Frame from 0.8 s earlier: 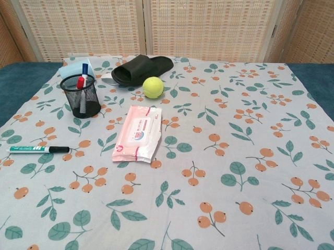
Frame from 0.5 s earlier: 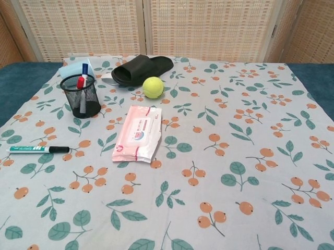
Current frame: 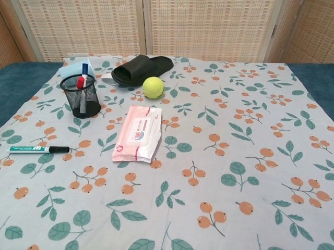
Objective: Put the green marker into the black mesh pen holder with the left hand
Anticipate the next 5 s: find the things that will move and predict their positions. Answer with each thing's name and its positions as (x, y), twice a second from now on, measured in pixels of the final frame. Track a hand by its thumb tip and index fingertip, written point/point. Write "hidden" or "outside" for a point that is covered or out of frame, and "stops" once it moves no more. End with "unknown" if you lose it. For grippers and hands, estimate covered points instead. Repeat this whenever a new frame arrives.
green marker with black cap: (38, 149) (38, 149) (38, 149) (38, 149) (38, 151) (38, 153) (27, 110) (35, 47) (61, 48) (80, 80) (83, 90)
left robot hand: outside (0, 102)/(15, 70) (21, 127)/(37, 101) (40, 151)/(55, 130) (45, 159)/(58, 143) (46, 157)/(56, 147) (33, 111)/(44, 99) (37, 39)/(44, 36) (62, 39)/(69, 35) (76, 58)/(85, 34) (45, 51)/(42, 15)

